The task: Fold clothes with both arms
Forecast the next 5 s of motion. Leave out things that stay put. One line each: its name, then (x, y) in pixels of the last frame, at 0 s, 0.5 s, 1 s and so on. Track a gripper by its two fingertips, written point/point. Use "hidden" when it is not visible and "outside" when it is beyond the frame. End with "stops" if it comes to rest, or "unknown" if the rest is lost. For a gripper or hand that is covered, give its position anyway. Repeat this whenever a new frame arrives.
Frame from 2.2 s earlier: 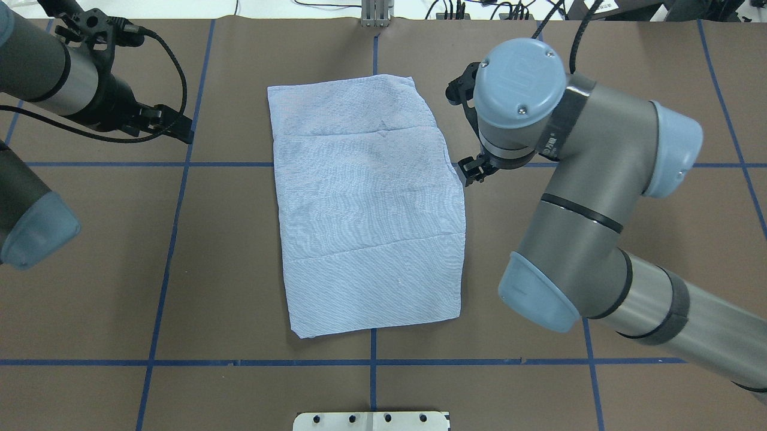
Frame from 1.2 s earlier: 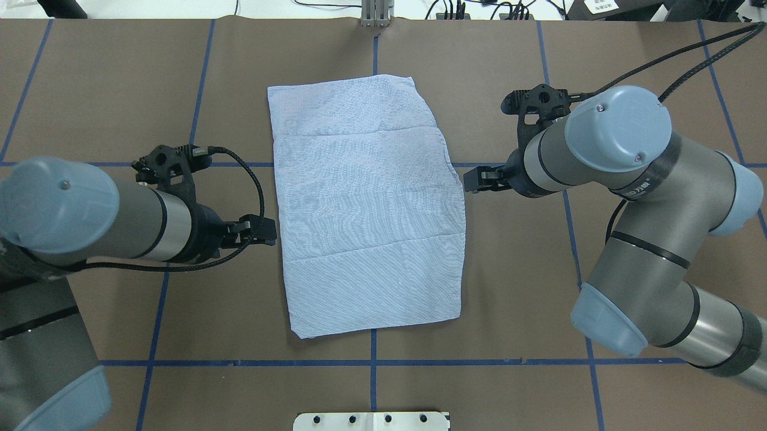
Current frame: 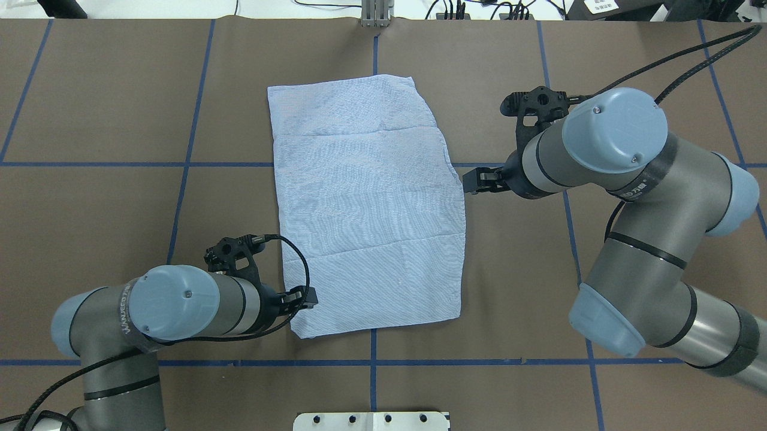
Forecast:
robot's left gripper: (268, 314)/(310, 301) (282, 326)/(312, 318) (292, 325)/(318, 317) (299, 324)/(314, 320) (307, 322)/(308, 322) stops
robot's right gripper: (474, 189)/(523, 187) (473, 189)/(523, 187) (473, 191)/(522, 188) (468, 197)/(517, 198) (446, 219)/(490, 241) (426, 264)/(464, 296) (414, 280)/(450, 311) (410, 283)/(442, 312) (412, 289)/(437, 315) stops

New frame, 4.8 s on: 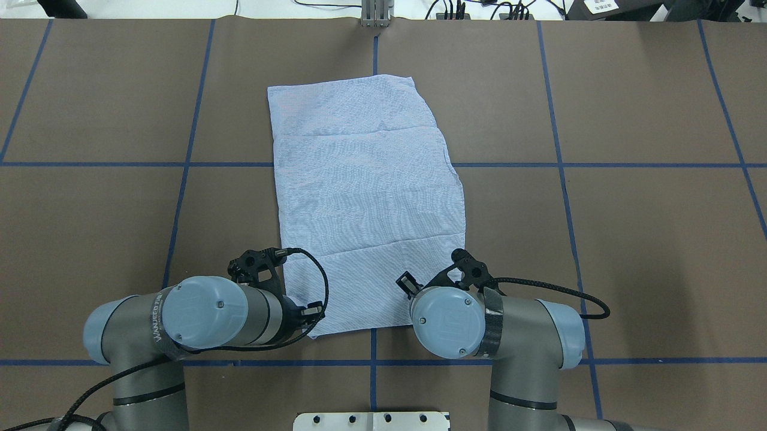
light blue striped garment: (366, 208) (366, 208) (366, 208) (366, 208) (366, 208) (366, 212) (374, 232) (387, 254) (389, 246) (389, 224) (389, 215)
robot's left gripper: (307, 321)/(307, 321) (307, 322)/(308, 321) (307, 321)/(307, 321) (306, 321)/(307, 321) (307, 322)/(308, 321) (310, 322)/(311, 322) (322, 336)/(323, 336) (315, 355)/(316, 355) (312, 288)/(313, 288) (303, 205)/(304, 204) (303, 176)/(304, 176)
robot's right gripper: (412, 289)/(439, 318) (414, 290)/(440, 317) (411, 290)/(431, 315) (404, 288)/(424, 313) (407, 290)/(417, 304) (411, 287)/(412, 289) (424, 306)/(426, 308) (442, 340)/(445, 343) (424, 284)/(426, 287) (426, 211)/(428, 213) (412, 176)/(414, 178)

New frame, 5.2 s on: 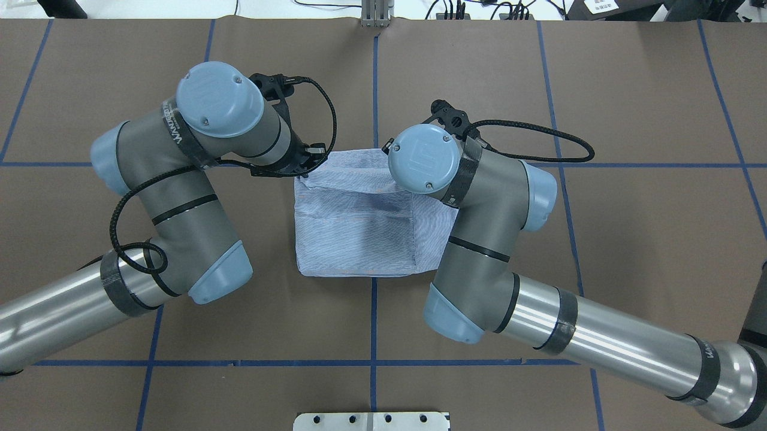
robot's left gripper: (303, 172)/(304, 172) (294, 155)/(307, 153) (261, 146)/(305, 140) (242, 150)/(288, 148) (174, 136)/(222, 146) (19, 91)/(71, 117) outside outside outside outside outside
robot's right gripper: (412, 170)/(414, 172) (413, 151)/(424, 160) (398, 133)/(434, 159) (395, 143)/(434, 168) (459, 151)/(508, 158) (628, 123)/(681, 115) outside outside outside outside outside

